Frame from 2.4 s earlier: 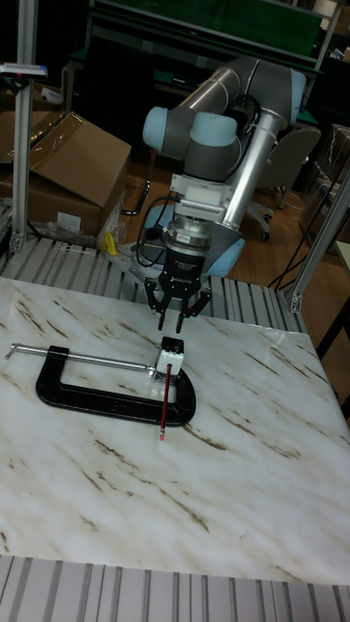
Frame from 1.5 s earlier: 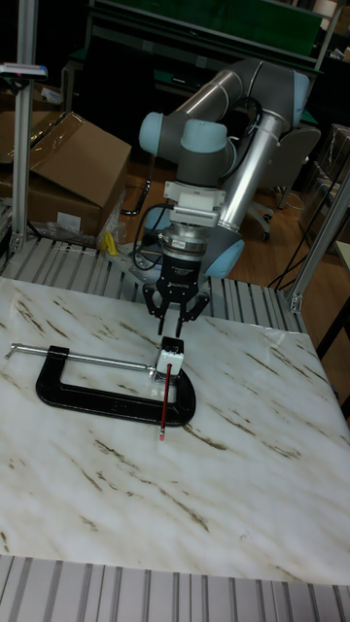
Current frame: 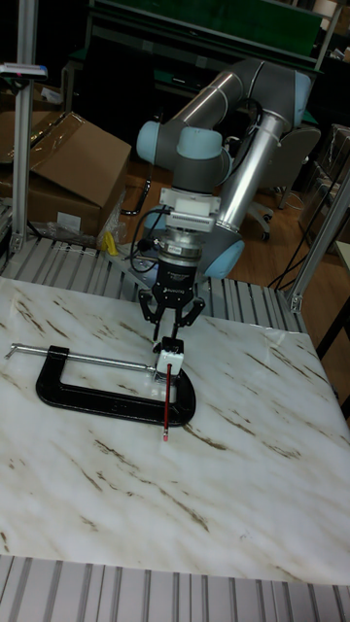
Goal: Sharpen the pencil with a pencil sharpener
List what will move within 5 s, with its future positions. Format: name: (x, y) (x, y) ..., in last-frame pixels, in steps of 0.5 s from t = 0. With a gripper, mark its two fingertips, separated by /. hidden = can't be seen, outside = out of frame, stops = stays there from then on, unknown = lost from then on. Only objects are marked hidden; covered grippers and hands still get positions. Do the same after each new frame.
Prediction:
black two-finger gripper: (155, 340)/(173, 342) (155, 341)/(173, 343) (155, 343)/(173, 344) (155, 344)/(172, 346) (155, 347)/(170, 348) (156, 348)/(167, 349) (156, 348)/(166, 349) (156, 348)/(169, 349) (155, 348)/(172, 349) stops

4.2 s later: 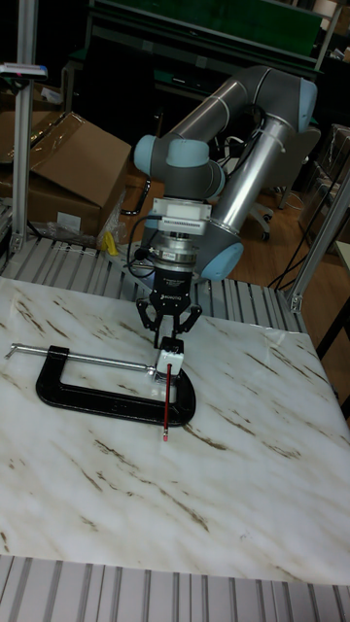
black two-finger gripper: (155, 348)/(173, 349) (156, 348)/(174, 349) (157, 348)/(174, 350) (157, 349)/(174, 351) (159, 350)/(173, 352) (162, 351)/(168, 352) (160, 350)/(165, 351) (158, 349)/(162, 350) (157, 347)/(160, 348) (155, 346)/(164, 347) (154, 344)/(170, 346)

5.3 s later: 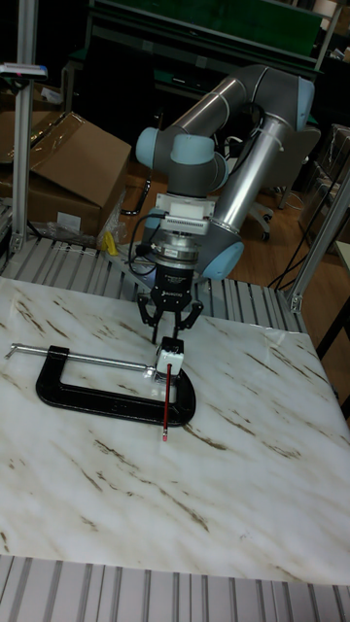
black two-finger gripper: (153, 343)/(174, 345) (154, 343)/(175, 345) (155, 342)/(176, 344) (154, 341)/(175, 344) (153, 341)/(173, 343) (155, 344)/(171, 346) (156, 347)/(169, 348) (157, 347)/(165, 348) (158, 347)/(163, 348) (159, 347)/(167, 348) (159, 346)/(170, 348)

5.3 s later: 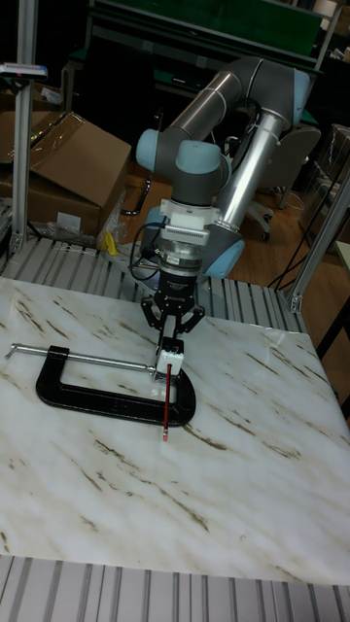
black two-finger gripper: (159, 345)/(172, 348) (157, 346)/(170, 349) (155, 347)/(168, 350) (155, 349)/(165, 351) (155, 350)/(163, 352) (154, 350)/(162, 352) (154, 349)/(162, 351) (153, 347)/(161, 350) (152, 345)/(161, 348) (154, 342)/(162, 345) (156, 338)/(165, 341)

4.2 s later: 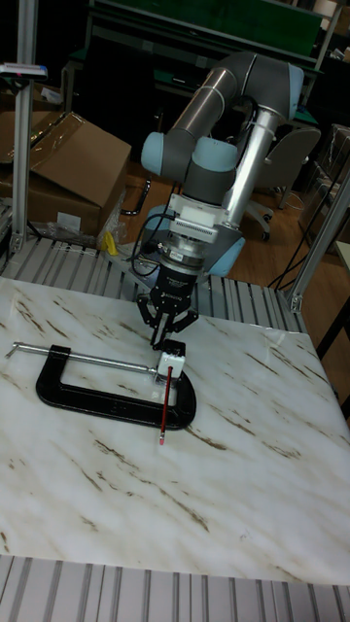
black and white pencil sharpener: (171, 361) (171, 363) (172, 364) (173, 365) (173, 365) (174, 366) (174, 368) (175, 370) (176, 373) stops
red pencil: (166, 406) (165, 407) (165, 409) (164, 410) (165, 411) (165, 412) (165, 413) (164, 415) (163, 417) stops
black two-finger gripper: (152, 344)/(160, 347) (155, 341)/(163, 343) (158, 337)/(166, 340) (161, 335)/(169, 337) (170, 335)/(178, 338) (179, 336)/(188, 339) (186, 340)/(195, 343) (190, 350)/(199, 352) (194, 359)/(203, 361) (189, 363)/(198, 365) (182, 366)/(190, 369)

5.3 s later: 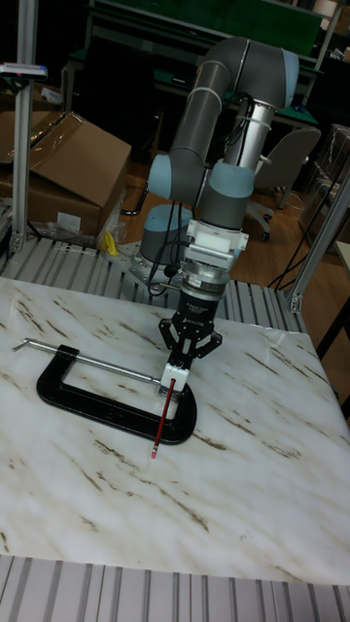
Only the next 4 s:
black two-finger gripper: (177, 368)/(186, 371) (177, 368)/(186, 371) (176, 363)/(186, 365) (176, 357)/(187, 360) (172, 344)/(180, 346) (168, 331)/(173, 332) (169, 331)/(174, 332) (168, 318)/(173, 319) (166, 301)/(171, 302)

